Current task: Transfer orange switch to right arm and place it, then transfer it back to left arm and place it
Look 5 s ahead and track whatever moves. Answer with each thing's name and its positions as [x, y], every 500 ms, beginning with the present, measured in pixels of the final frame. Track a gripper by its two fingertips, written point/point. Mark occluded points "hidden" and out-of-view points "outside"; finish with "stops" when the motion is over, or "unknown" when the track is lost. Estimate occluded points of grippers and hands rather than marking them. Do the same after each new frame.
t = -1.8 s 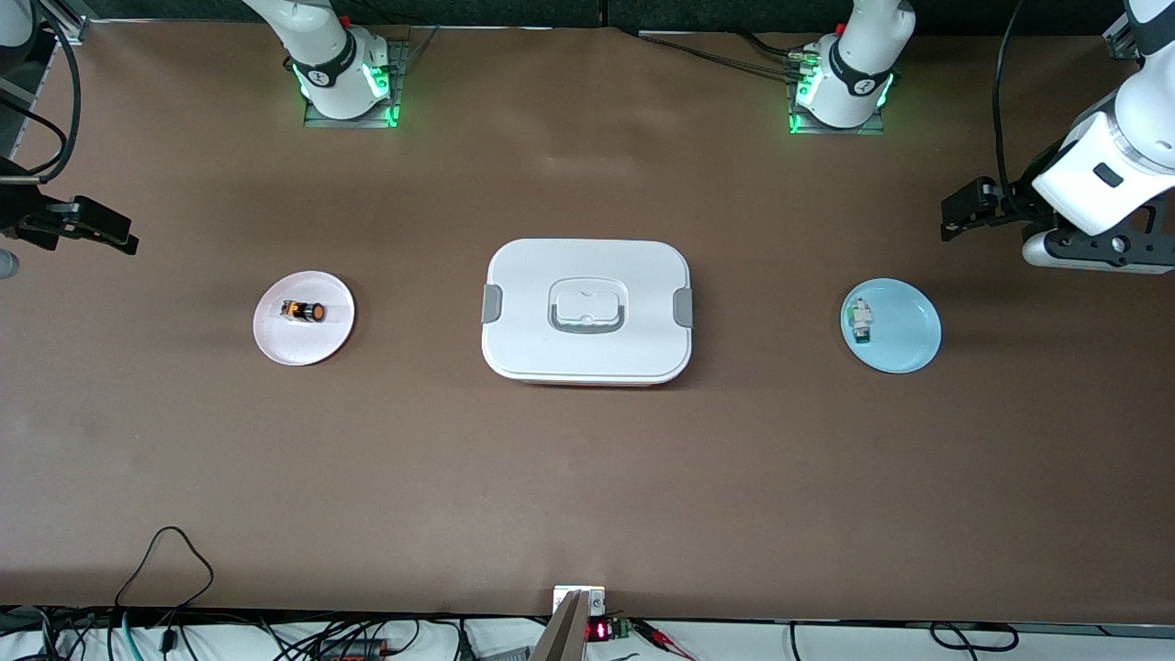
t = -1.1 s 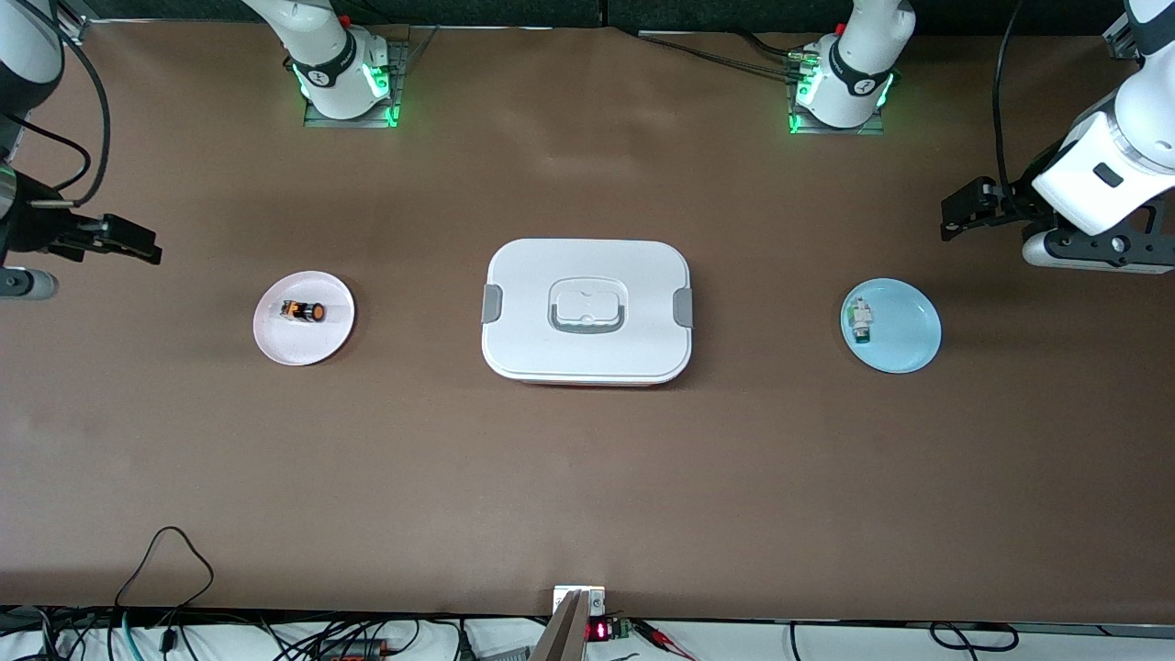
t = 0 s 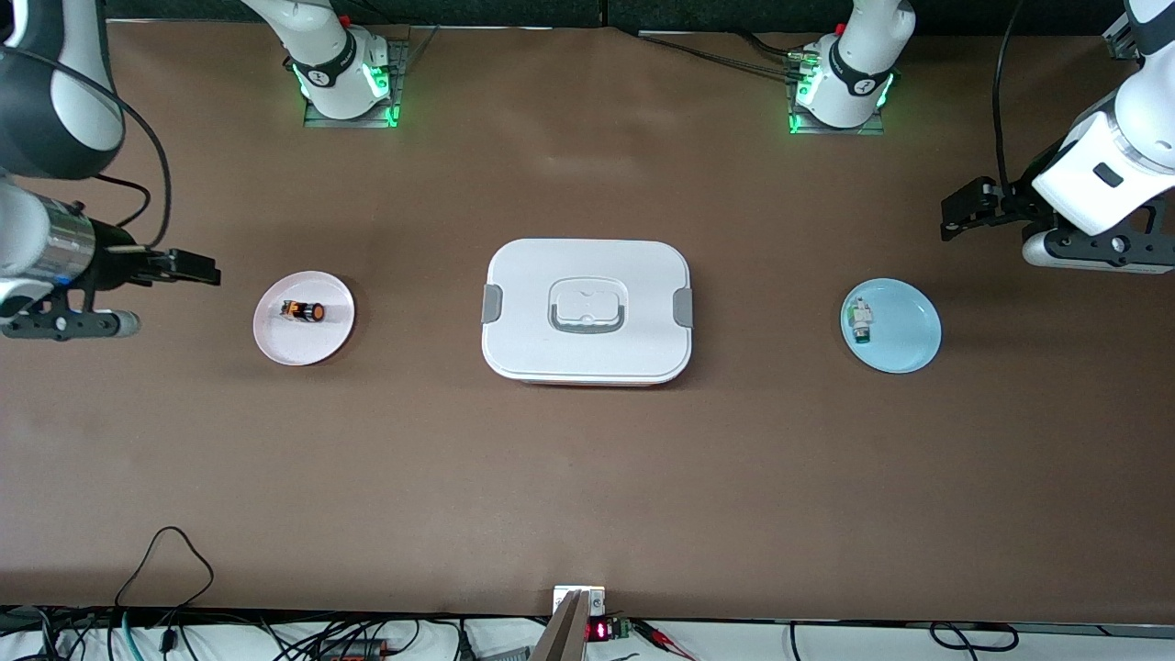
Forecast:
robot's right gripper: [152, 280]/[214, 279] [189, 314]/[246, 313] [231, 314]/[282, 314] [251, 313]/[298, 314] [264, 318]/[310, 319] [271, 317]/[316, 318] [276, 310]/[320, 311] stops

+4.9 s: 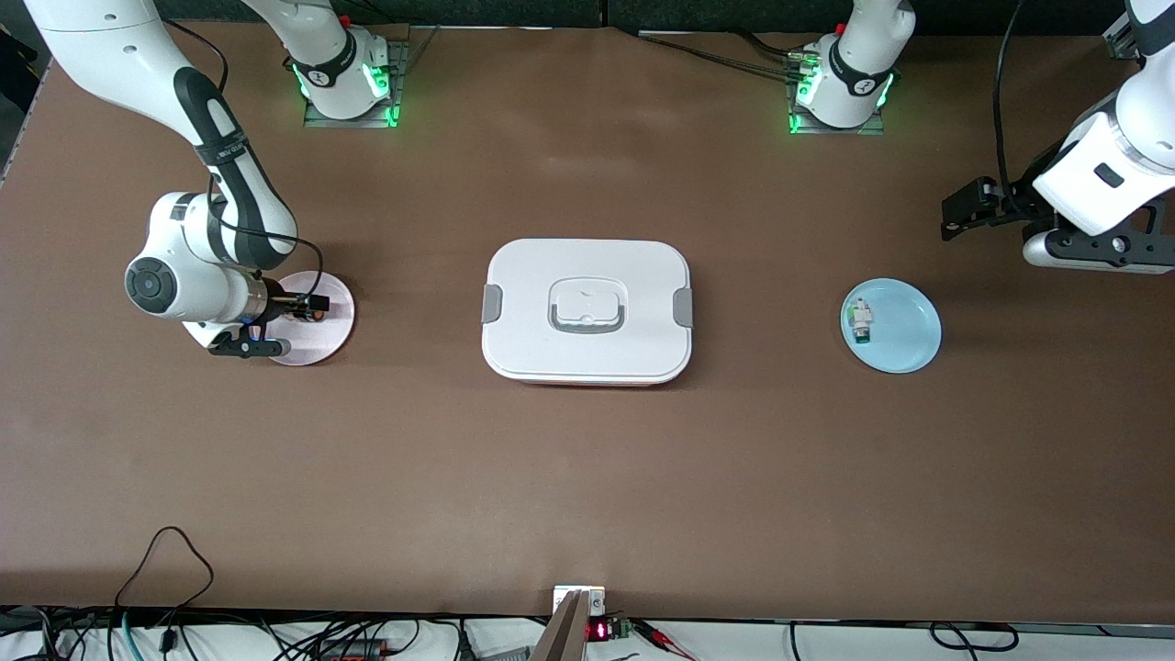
orange and black switch: [303, 310] [303, 310] [303, 310] [305, 308] [303, 307] [295, 313] [286, 319] [277, 325] [282, 326] [306, 319] [372, 293]
robot's right gripper: [278, 305]/[323, 306] [278, 305]/[322, 306] [280, 305]/[322, 306] [286, 308]/[319, 305] [284, 309]/[317, 304] [277, 317]/[311, 311] [250, 329]/[287, 321] [245, 344]/[285, 330] [249, 340]/[290, 320] [289, 339]/[324, 304] [360, 320]/[380, 269]

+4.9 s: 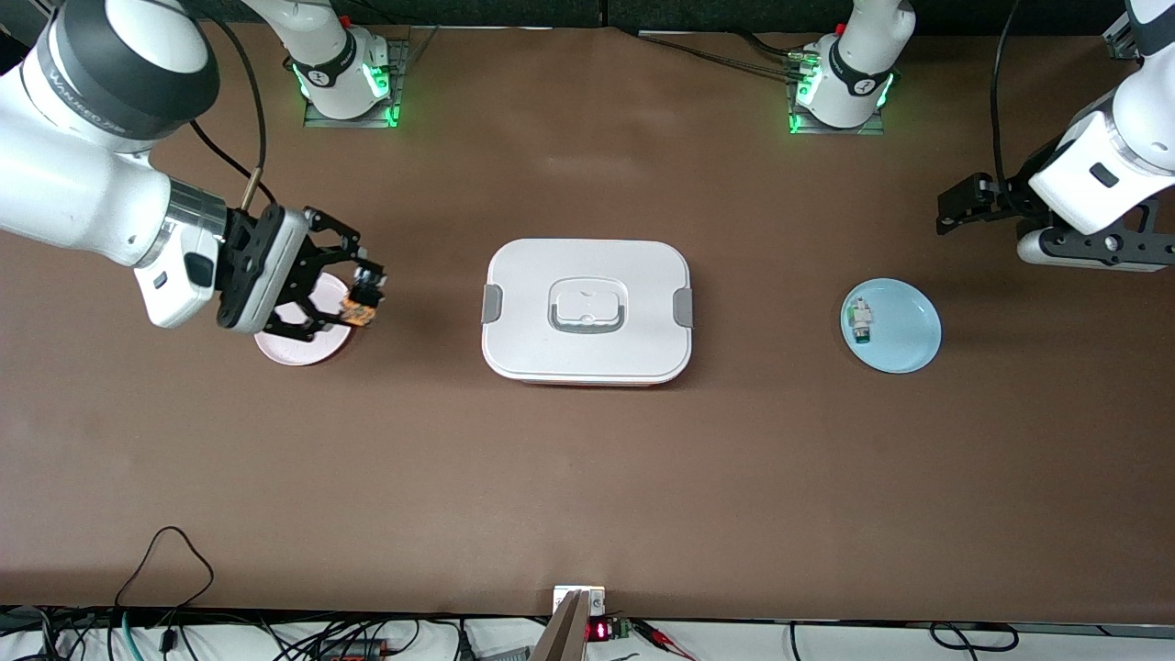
orange and black switch: [364, 296] [426, 276] [487, 255] [569, 250] [614, 244] [633, 244] [635, 245] [635, 246] [636, 246] [637, 246] [647, 238]
robot's left gripper: [941, 228]/[1015, 233] [893, 193]/[957, 205] [793, 196]/[830, 214] [735, 245]/[745, 259] [694, 281]/[690, 285] [644, 272]/[642, 266] [641, 269]/[640, 255] [632, 264]/[633, 258] [633, 264]/[633, 258] [632, 262]/[632, 257] [634, 251]/[640, 249]
robot's right gripper: [350, 322]/[373, 273] [406, 306]/[415, 249] [492, 285]/[491, 227] [579, 281]/[578, 223] [626, 269]/[624, 212] [642, 272]/[642, 215] [642, 275]/[642, 217] [641, 276]/[642, 218] [642, 276]/[642, 218] [638, 284]/[639, 207] [589, 314]/[595, 237]

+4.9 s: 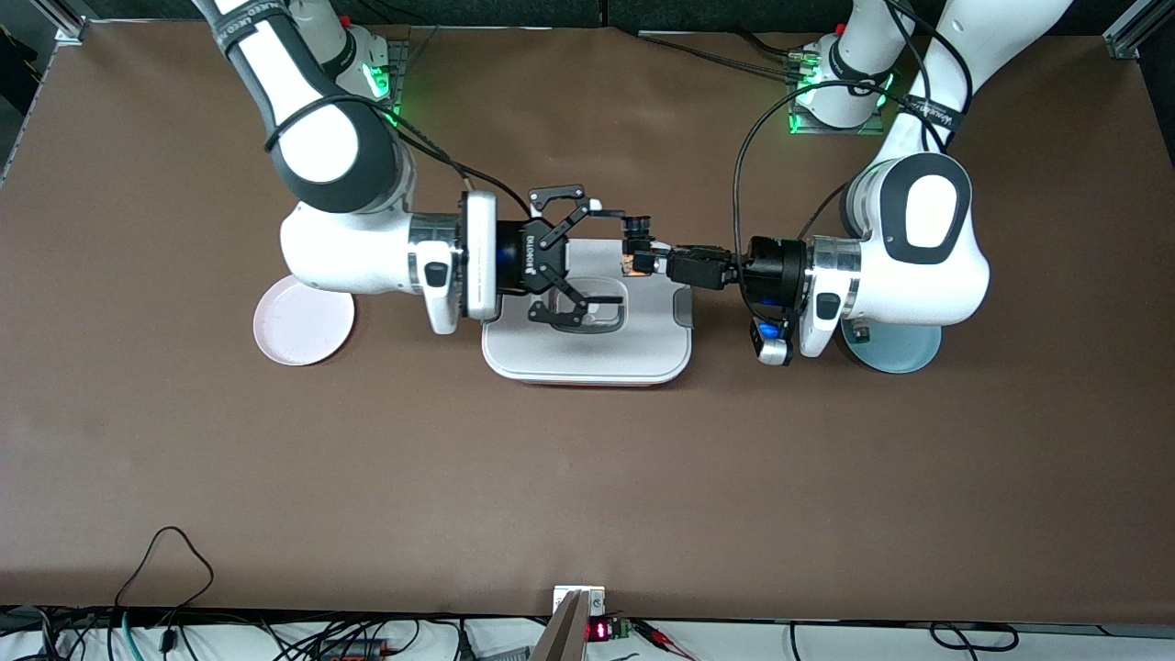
orange and black switch: [637, 246] [673, 223] [749, 233] [820, 273] [891, 313] [907, 325] stops
robot's left gripper: [632, 260]/[635, 256] [666, 229]/[678, 236] [738, 230]/[750, 245] [810, 253]/[816, 273] [890, 286]/[890, 305] [904, 306]/[905, 324] [893, 316]/[895, 333] [901, 318]/[904, 335] [899, 319]/[903, 336] [896, 307]/[904, 346] [905, 286]/[928, 332]
robot's right gripper: [619, 297]/[622, 220] [480, 359]/[494, 287] [383, 354]/[410, 298] [319, 285]/[365, 267] [208, 249]/[274, 244] [59, 266]/[134, 278] [46, 267]/[117, 278] [91, 260]/[161, 270] [90, 246]/[161, 252] [78, 240]/[150, 245] [74, 240]/[146, 245]

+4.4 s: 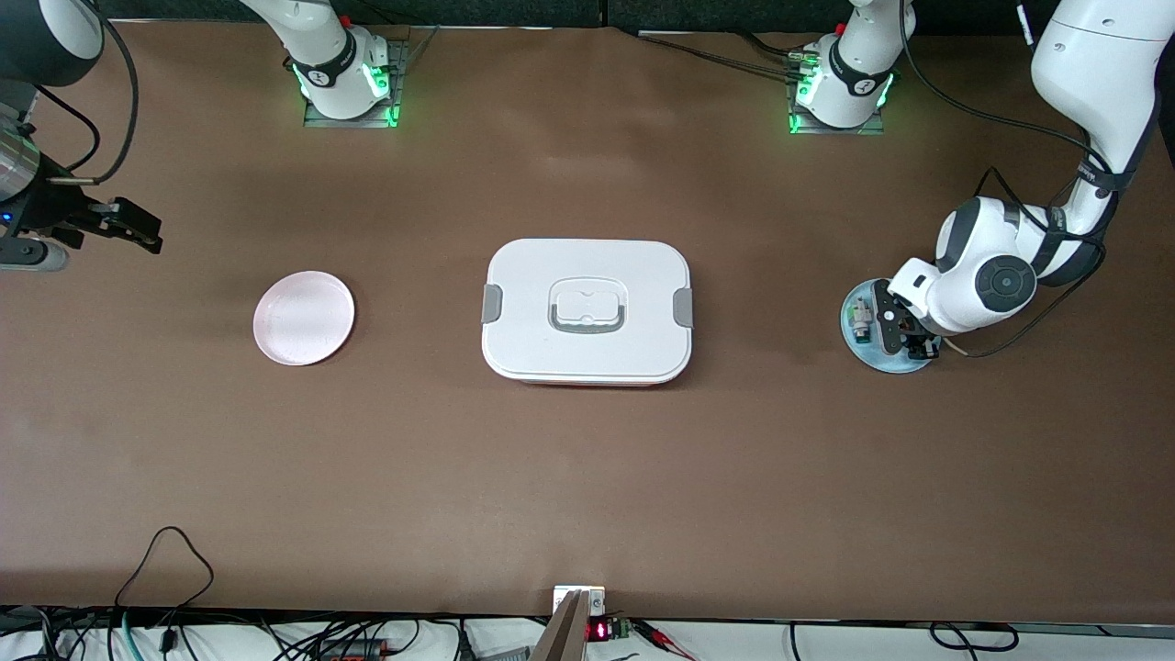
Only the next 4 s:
robot's left gripper: [896, 311]/[903, 342] [903, 292]/[920, 337] [922, 268]/[964, 307] [977, 254]/[1044, 277] [983, 240]/[1054, 251] [978, 215]/[1054, 227] [976, 208]/[1052, 221] [986, 203]/[1064, 211] [987, 205]/[1064, 210]

